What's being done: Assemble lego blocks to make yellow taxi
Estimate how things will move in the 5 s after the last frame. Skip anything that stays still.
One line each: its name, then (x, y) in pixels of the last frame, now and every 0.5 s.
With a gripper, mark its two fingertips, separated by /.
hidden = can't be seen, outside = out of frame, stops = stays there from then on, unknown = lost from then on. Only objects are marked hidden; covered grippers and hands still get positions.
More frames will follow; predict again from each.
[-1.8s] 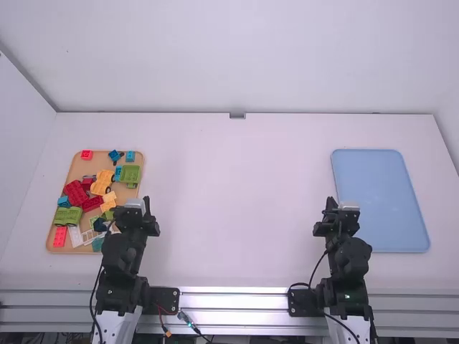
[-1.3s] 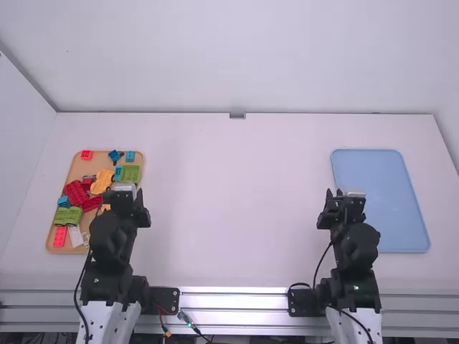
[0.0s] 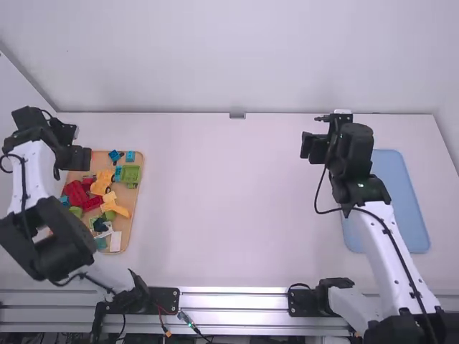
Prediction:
yellow wheeled car base: (103, 182) (103, 182) (103, 182) (104, 179) (104, 178) (104, 178) (104, 176) (104, 173) (104, 170) (136, 160) (208, 181)
robot's left gripper: (56, 161)/(87, 163) (70, 175)/(97, 178) (90, 164)/(113, 169) (87, 171)/(110, 175) (90, 172)/(114, 176) (93, 178)/(115, 180) (95, 182)/(116, 182) (98, 181)/(116, 182) (99, 182)/(115, 182) (119, 153)/(134, 159) (209, 181)/(212, 196)
robot's right gripper: (303, 133)/(335, 132) (293, 127)/(326, 125) (293, 127)/(326, 125) (293, 127)/(327, 125) (293, 127)/(327, 124) (293, 127)/(327, 125) (293, 127)/(327, 125) (293, 128)/(327, 126) (293, 128)/(327, 126) (293, 130)/(326, 128) (295, 131)/(329, 130)

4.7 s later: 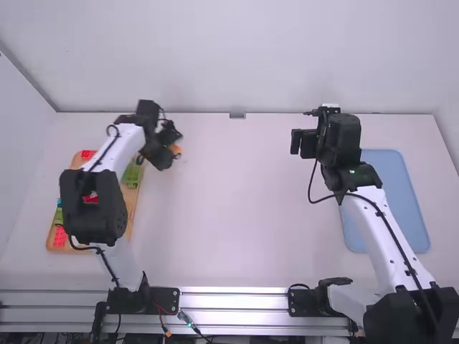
yellow wheeled car base: (169, 152) (234, 201) (238, 209) (235, 213) stops
robot's left gripper: (161, 157)/(173, 168) (228, 193)/(228, 209) (232, 201)/(232, 218) (229, 203)/(229, 226) (229, 193)/(230, 220) (157, 150)/(171, 175) (99, 164)/(117, 182) (102, 172)/(114, 193) (105, 179)/(115, 196) (109, 181)/(117, 198) (108, 182)/(117, 199)

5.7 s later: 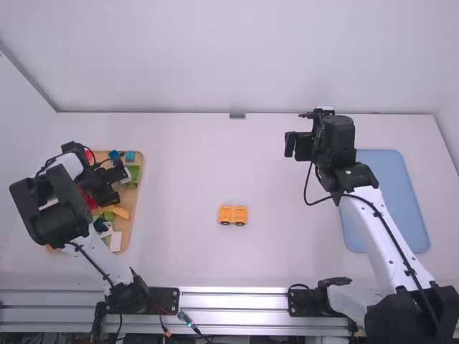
green truck bed piece: (130, 176) (130, 176) (130, 176) (130, 176) hidden (131, 165) stops
robot's left gripper: (111, 186)/(119, 202) (109, 189)/(116, 204) (112, 194)/(116, 202) (114, 185)/(119, 190) (155, 180)/(158, 186) (191, 196)/(191, 204) (204, 209)/(204, 216) (207, 203)/(204, 225) (199, 186)/(195, 213) (209, 176)/(205, 204) (204, 167)/(205, 194)
robot's right gripper: (286, 135)/(319, 133) (286, 135)/(318, 134) (286, 135)/(318, 134) (285, 134)/(317, 134) (284, 135)/(316, 134) (284, 139)/(316, 138) (284, 139)/(316, 138) (284, 139)/(316, 138) (265, 154)/(291, 137) (242, 194)/(257, 168) (242, 197)/(254, 170)

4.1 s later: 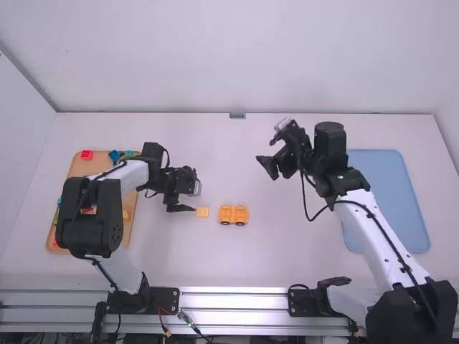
yellow square brick: (202, 212) (202, 212) (202, 212) (202, 212) (202, 212) (202, 212) (203, 211) (203, 211) (204, 206) (212, 204) (223, 210)
robot's left gripper: (200, 182)/(196, 209) (209, 174)/(205, 202) (206, 168)/(207, 195) (206, 191)/(207, 216) (200, 193)/(201, 219) (202, 197)/(201, 219) (208, 204)/(207, 218) (207, 207)/(207, 215) (208, 204)/(208, 211) (221, 197)/(220, 204) (227, 206)/(227, 213)
robot's right gripper: (255, 160)/(276, 138) (242, 194)/(256, 168) (242, 197)/(254, 170) (241, 210)/(249, 183) (240, 217)/(245, 191) (233, 219)/(238, 192) (234, 218)/(240, 192) (237, 218)/(244, 193) (237, 227)/(244, 200) (232, 226)/(238, 200) (234, 220)/(236, 206)

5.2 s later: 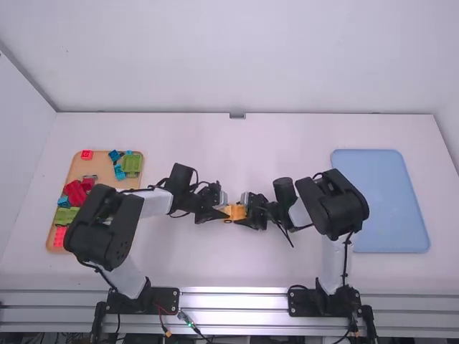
robot's left gripper: (230, 208)/(229, 216) (230, 209)/(230, 217) (232, 209)/(232, 217) (234, 211)/(234, 218) (234, 208)/(234, 218) (232, 200)/(234, 212) (231, 211)/(231, 211) (229, 212)/(229, 212) (232, 213)/(232, 213) (232, 203)/(232, 203) (186, 152)/(206, 172)

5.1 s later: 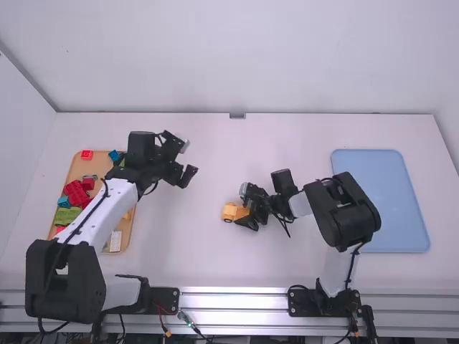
robot's left gripper: (171, 155)/(195, 169) (104, 191)/(133, 181) (93, 193)/(115, 173) (94, 210)/(106, 188) (97, 212)/(102, 197) (98, 209)/(103, 196) (101, 208)/(106, 195) (101, 207)/(105, 193) (102, 214)/(102, 199) (102, 212)/(102, 199) (107, 214)/(105, 201)
robot's right gripper: (236, 222)/(242, 198) (247, 208)/(254, 180) (245, 199)/(252, 170) stops

